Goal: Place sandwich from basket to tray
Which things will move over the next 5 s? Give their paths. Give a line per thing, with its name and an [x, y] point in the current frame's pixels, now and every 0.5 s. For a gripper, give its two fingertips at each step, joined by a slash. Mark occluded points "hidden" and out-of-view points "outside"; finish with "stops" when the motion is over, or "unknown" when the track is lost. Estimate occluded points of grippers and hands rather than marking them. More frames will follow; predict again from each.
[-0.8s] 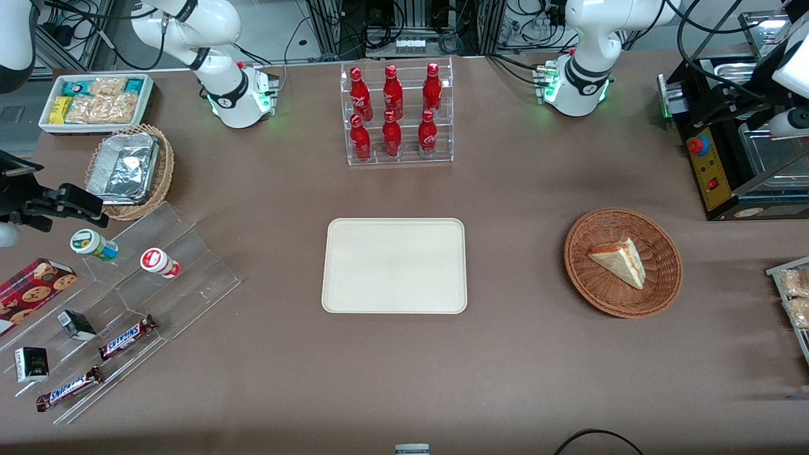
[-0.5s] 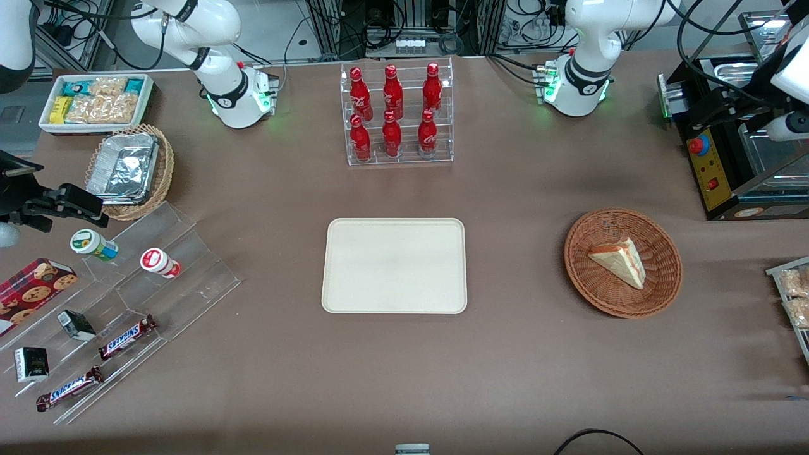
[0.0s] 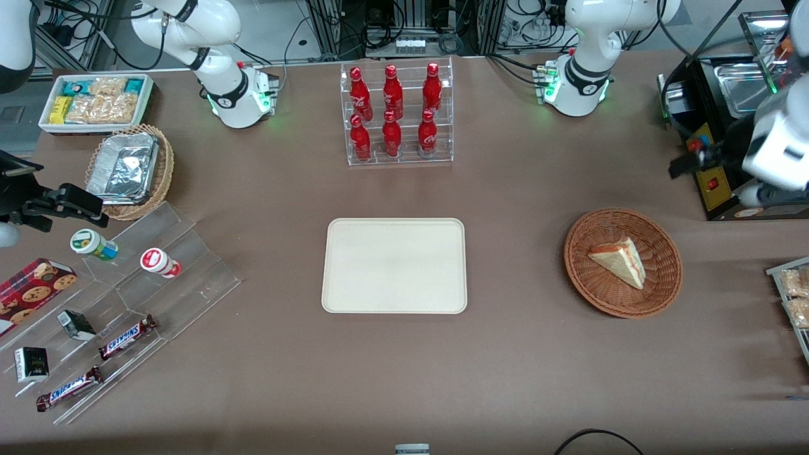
triangular sandwich: [621, 262] [621, 262] [621, 262] [621, 262] [621, 262] [620, 261] [618, 260] [572, 259] [526, 259] [484, 258] [463, 260]
gripper: [674, 172]/[721, 160] [657, 230]/[686, 202] [651, 248]/[671, 218] [632, 263]/[645, 233] [623, 262]/[636, 232] [615, 261]/[628, 233] [616, 254]/[621, 244] [603, 236]/[608, 230] [550, 224]/[556, 220] [466, 231]/[473, 228] [438, 228]/[445, 226]

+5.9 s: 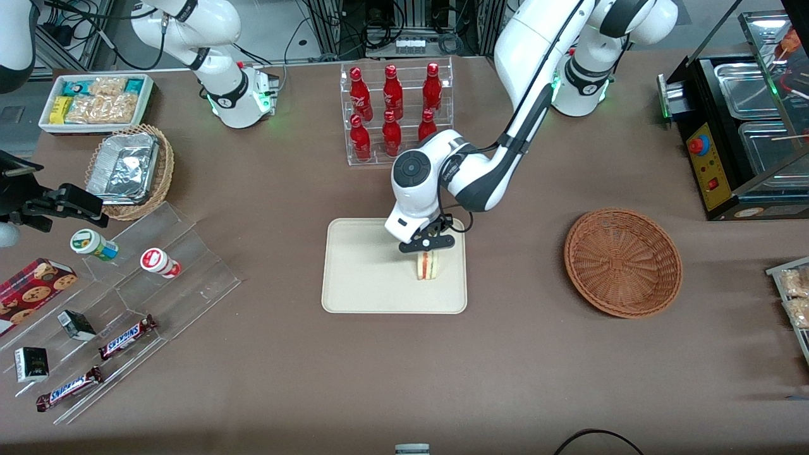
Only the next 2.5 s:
gripper: [424, 237]/[433, 235] [425, 244]/[458, 236] [498, 233]/[537, 213] [588, 214]/[632, 193] [674, 195]/[721, 178] [684, 155]/[735, 144]

